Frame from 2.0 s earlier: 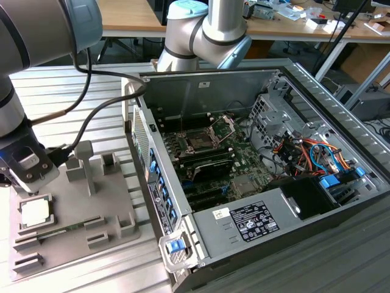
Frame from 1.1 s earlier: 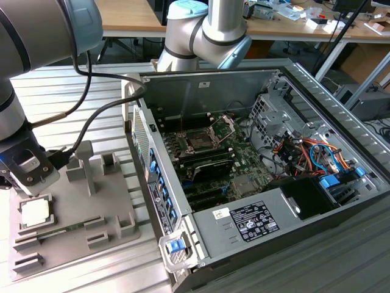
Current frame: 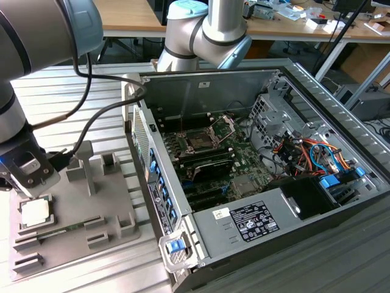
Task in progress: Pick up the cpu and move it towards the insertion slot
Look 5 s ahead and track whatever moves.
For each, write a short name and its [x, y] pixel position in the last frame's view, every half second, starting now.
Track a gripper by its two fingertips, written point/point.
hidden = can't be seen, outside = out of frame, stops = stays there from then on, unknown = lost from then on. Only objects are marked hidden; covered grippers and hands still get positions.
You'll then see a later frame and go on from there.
gripper: [37, 194]/[37, 194] [37, 194]/[37, 194] [38, 195]/[37, 195] [38, 196]/[37, 196] [38, 196]/[38, 196] [38, 197]/[38, 197] [38, 198]/[38, 198] [39, 201]/[38, 201] [39, 205]/[39, 205] [39, 208]/[39, 208] [40, 211]/[39, 211]

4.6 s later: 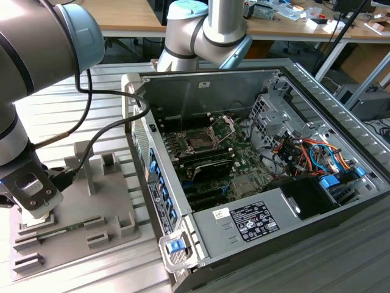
gripper: [39, 208]/[39, 209] [40, 211]/[39, 211] [40, 213]/[40, 213] [39, 214]/[38, 214] [39, 214]/[38, 214] [39, 214]/[38, 214] [45, 212]/[32, 216] [52, 210]/[24, 217] [55, 209]/[20, 218] stops

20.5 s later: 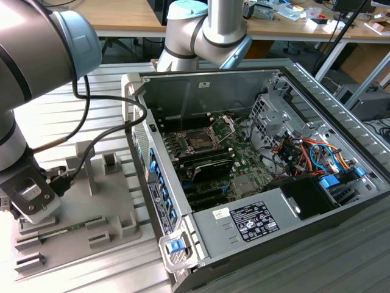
gripper: [51, 206]/[23, 213] [51, 206]/[23, 213] [51, 205]/[23, 212] [50, 205]/[22, 212] [50, 204]/[22, 212] [49, 202]/[20, 209] [48, 201]/[19, 208] stops

